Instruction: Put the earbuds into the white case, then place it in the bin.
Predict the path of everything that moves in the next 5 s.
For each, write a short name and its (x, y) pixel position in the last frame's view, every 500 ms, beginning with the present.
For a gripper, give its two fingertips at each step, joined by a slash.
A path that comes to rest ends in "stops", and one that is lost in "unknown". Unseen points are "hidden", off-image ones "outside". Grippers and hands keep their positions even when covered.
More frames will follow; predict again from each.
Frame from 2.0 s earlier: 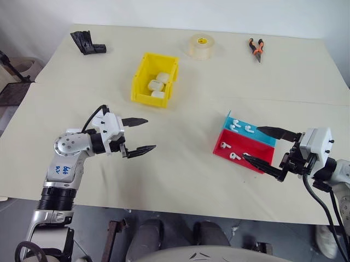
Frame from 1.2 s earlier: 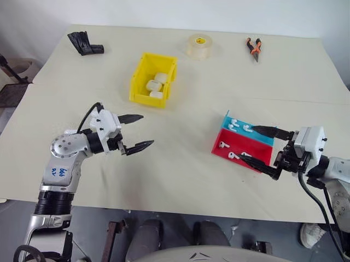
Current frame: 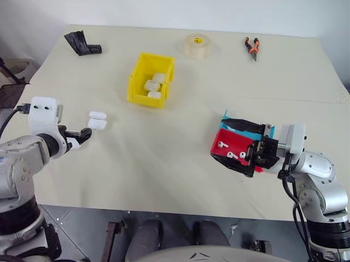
white earbud charging case: (74, 138) (74, 138) (74, 138) (74, 138) (88, 138) (144, 142) (195, 147) (205, 159) stops
left gripper: (80, 139)/(91, 130) (77, 139)/(84, 140) (77, 139)/(87, 142) (77, 139)/(88, 143) (90, 137)/(101, 143) (146, 136)/(156, 152) (200, 136)/(206, 164) (210, 147)/(211, 175) stops
right gripper: (220, 121)/(211, 154) (220, 120)/(208, 153) (219, 122)/(207, 153) (223, 127)/(211, 160) (227, 129)/(216, 161) (250, 136)/(238, 164) (272, 143)/(258, 168) (257, 152)/(246, 171) (251, 153)/(244, 165) (250, 154)/(246, 162) (251, 155)/(247, 162)

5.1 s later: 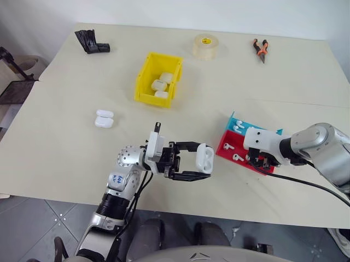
white earbud charging case: (205, 159) (205, 158) (202, 150) (199, 141) (200, 140) (199, 142) (199, 142) (198, 143) (196, 144) (195, 146) (197, 149)
white earbud: (250, 158) (250, 159) (243, 134) (231, 113) (210, 127) (205, 129) (205, 130) (198, 120) (191, 111) (191, 107) (190, 107)
left gripper: (210, 147)/(211, 175) (210, 146)/(211, 175) (206, 140)/(208, 167) (202, 134)/(205, 158) (203, 132)/(206, 158) (203, 134)/(206, 160) (202, 135)/(205, 160) (201, 135)/(204, 161) (200, 135)/(202, 161) (199, 137)/(201, 163) (200, 140)/(203, 165)
right gripper: (251, 156)/(248, 162) (251, 157)/(248, 162) (244, 130)/(239, 136) (232, 107)/(225, 115) (211, 121)/(205, 128) (206, 124)/(200, 131) (206, 124)/(199, 132) (233, 128)/(221, 144) (260, 131)/(243, 155) (267, 147)/(252, 172) (252, 150)/(241, 172)

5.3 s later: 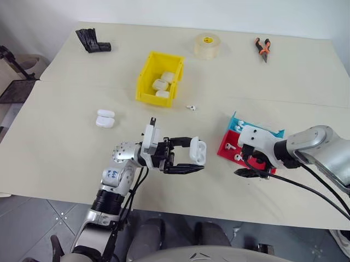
white earbud charging case: (198, 151) (199, 151) (199, 151) (199, 151) (199, 150) (198, 141) stops
white earbud: (236, 157) (236, 157) (236, 157) (236, 157) (244, 144) (236, 118) (216, 121) (207, 127) (206, 130) (204, 134) (201, 135)
left gripper: (201, 142)/(205, 167) (202, 142)/(205, 167) (202, 142)/(205, 167) (202, 142)/(205, 167) (202, 141)/(206, 166) (201, 132)/(205, 158) stops
right gripper: (243, 152)/(234, 172) (240, 151)/(234, 162) (239, 152)/(234, 162) (237, 154)/(233, 160) (246, 141)/(241, 148) (236, 114)/(231, 121) (216, 116)/(210, 124) (207, 119)/(201, 130) (209, 117)/(200, 135) (210, 115)/(199, 139) (248, 123)/(233, 149)

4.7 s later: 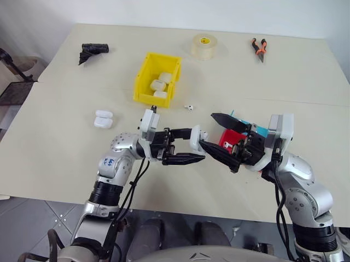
white earbud: hidden (252, 129) (252, 129) (252, 129) (251, 127) (249, 126) (249, 125) (249, 124) (248, 124) (247, 125) (235, 123)
right gripper: (211, 115)/(199, 141) (265, 124)/(250, 150) (281, 114)/(266, 138) (262, 112)/(251, 129) (257, 116)/(249, 129) (251, 120)/(247, 128) (248, 121)/(246, 128) (246, 121)/(246, 128) (246, 121)/(245, 128) (245, 122)/(244, 128) (233, 120)/(231, 127)

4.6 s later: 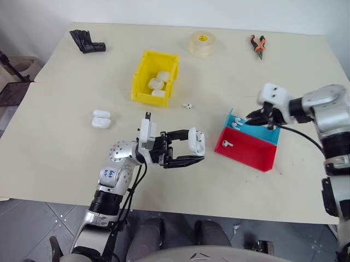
white earbud charging case: (196, 142) (199, 139) (201, 136) (201, 135) (199, 135) (199, 137) (200, 142) (184, 128) (163, 109) (142, 91) (147, 77)
white earbud: (200, 137) (202, 134) (205, 131) (205, 129) (203, 130) (202, 130) hidden hidden hidden hidden hidden
white earbud: (249, 119) (232, 124) (214, 130) (205, 135) (203, 139) (201, 141) hidden hidden hidden hidden hidden
left gripper: (200, 133)/(205, 157) (202, 131)/(207, 155) (204, 129)/(209, 153) (204, 128)/(208, 151) (202, 127)/(206, 151) (201, 128)/(204, 151) (201, 130)/(203, 153) (182, 118)/(189, 137) (160, 103)/(170, 117) (137, 88)/(152, 97) (144, 69)/(161, 78)
right gripper: (247, 116)/(244, 123) (230, 121)/(228, 128) (213, 127)/(211, 134) (208, 131)/(204, 140) (215, 133)/(209, 146) (212, 134)/(207, 146) (196, 134)/(196, 138) (215, 129)/(208, 137) (240, 121)/(223, 134) (264, 112)/(238, 132) (256, 108)/(231, 130)

